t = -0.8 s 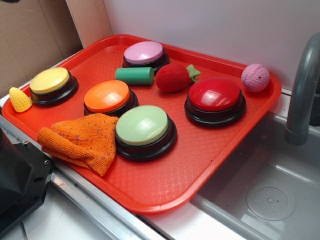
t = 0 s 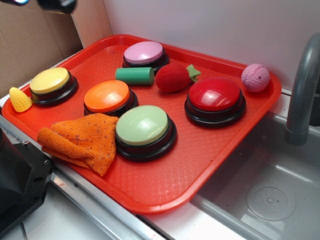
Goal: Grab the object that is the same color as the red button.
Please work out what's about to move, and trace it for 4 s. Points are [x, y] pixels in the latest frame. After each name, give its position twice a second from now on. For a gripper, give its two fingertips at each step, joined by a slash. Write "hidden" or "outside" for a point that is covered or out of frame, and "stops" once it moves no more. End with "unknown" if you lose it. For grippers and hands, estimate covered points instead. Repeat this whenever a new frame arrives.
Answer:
red plush strawberry: [176, 77] [176, 77] [176, 77] [176, 78] [177, 80] [177, 78] [167, 67] [138, 46] [106, 44]
robot's right gripper: [27, 6]/[63, 12] [99, 35]/[142, 33] [134, 56]/[175, 50] [155, 75]/[192, 69] [161, 86]/[197, 80] [166, 87]/[195, 81] [157, 74]/[183, 73] [132, 46]/[158, 49] [78, 48]/[100, 51]

